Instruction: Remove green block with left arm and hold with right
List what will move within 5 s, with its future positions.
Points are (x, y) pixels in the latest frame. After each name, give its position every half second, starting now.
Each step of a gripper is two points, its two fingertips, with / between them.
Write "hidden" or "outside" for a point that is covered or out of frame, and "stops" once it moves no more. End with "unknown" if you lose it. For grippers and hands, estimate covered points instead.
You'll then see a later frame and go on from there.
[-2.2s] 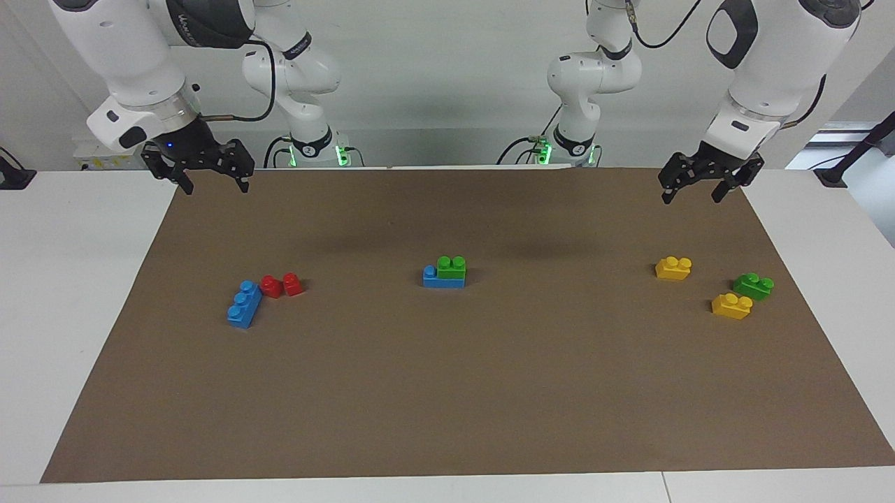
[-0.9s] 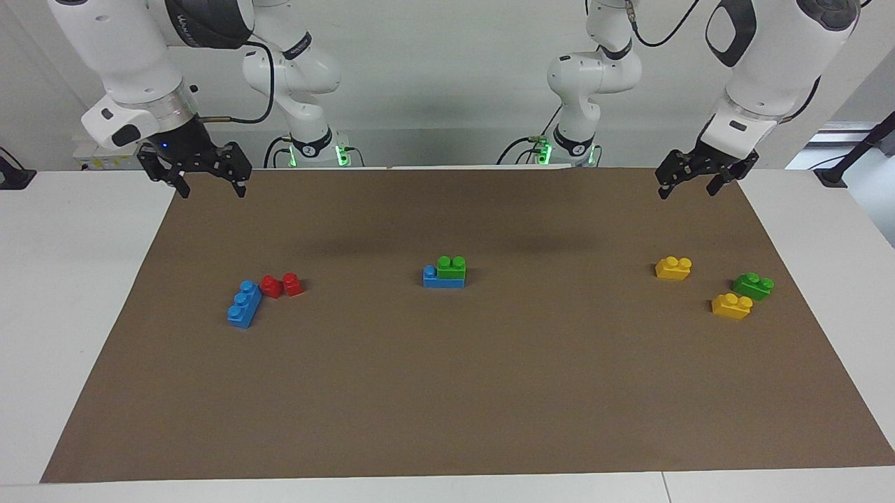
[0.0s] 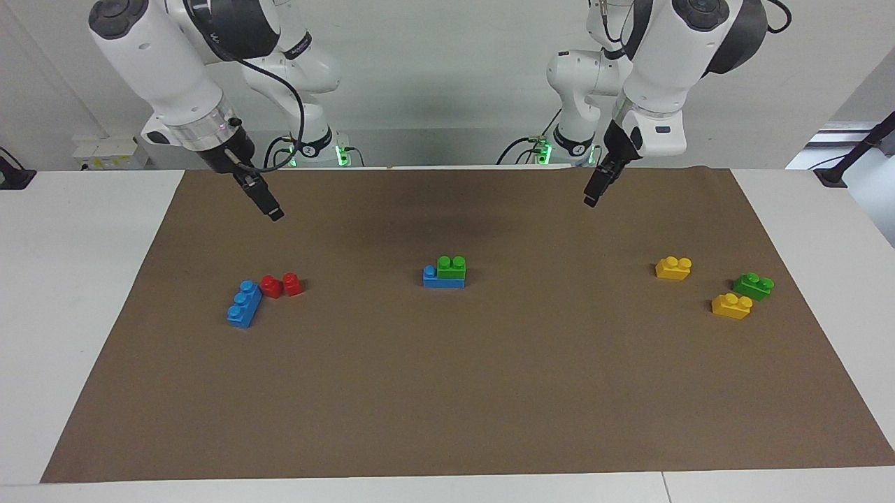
robot's left gripper: (593, 203)/(614, 177) (555, 204)/(566, 175) (523, 208)/(525, 179) (492, 232)/(489, 202) (477, 252)/(471, 222) (469, 259)/(461, 229) (462, 275)/(454, 245) stops
robot's right gripper: (259, 188)/(278, 216) (312, 199)/(315, 234) (350, 218)/(350, 253) (383, 233)/(384, 266) (397, 239)/(397, 271) (411, 241)/(412, 273) (424, 253)/(425, 283) (433, 260)/(434, 290) (432, 265)/(432, 295) (431, 268)/(431, 295) (432, 278)/(432, 290)

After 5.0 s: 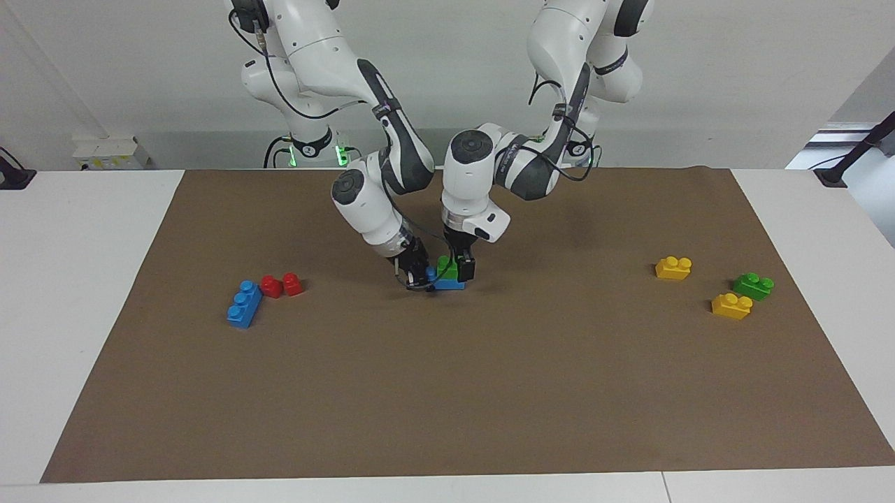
green block: (452, 267) (452, 267) (449, 265) (451, 260) (463, 247) (504, 253) (563, 270) (620, 280) (657, 283) (677, 294) (679, 305)
long blue block: (445, 279) (445, 279) (445, 279) (445, 279) (445, 279) (421, 283) (373, 292) (332, 305) (315, 313) (308, 314) (308, 316)
robot's left gripper: (462, 282)/(453, 251) (462, 281)/(453, 253) (456, 276)/(454, 265) (457, 274)/(454, 263) (469, 251)/(466, 240) (506, 261)/(504, 249) (575, 281)/(574, 269) (630, 290)/(630, 277) (667, 293)/(669, 282) (686, 303)/(689, 293) (682, 316)/(686, 306)
robot's right gripper: (432, 278)/(432, 290) (432, 278)/(432, 289) (432, 279)/(432, 289) (432, 279)/(433, 289) (432, 279)/(432, 289) (417, 284)/(417, 295) (359, 294)/(358, 307) (319, 307)/(318, 320) (305, 316)/(304, 328) (298, 317)/(297, 329) (297, 316)/(297, 331)

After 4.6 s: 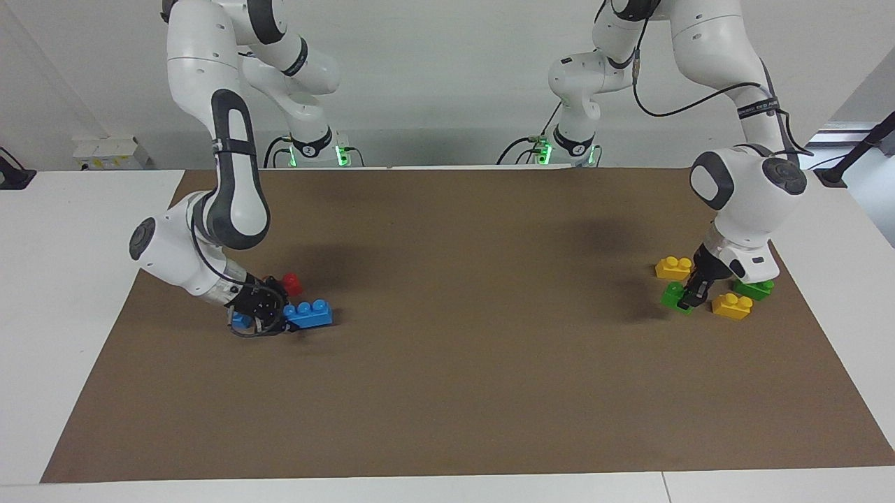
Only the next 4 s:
robot's left gripper: (685, 307)/(688, 297) (684, 316)/(687, 306) (685, 321)/(688, 311) (684, 326)/(694, 303) (693, 318)/(704, 292) (691, 291)/(707, 267) (680, 246)/(711, 230) (667, 197)/(708, 189) (667, 180)/(711, 175)
robot's right gripper: (297, 317)/(297, 329) (297, 314)/(296, 332) (291, 308)/(289, 338) (271, 293)/(274, 327) (240, 263)/(259, 288) (206, 214)/(248, 224) (202, 192)/(251, 192) (193, 192)/(244, 193) (193, 192)/(243, 193)

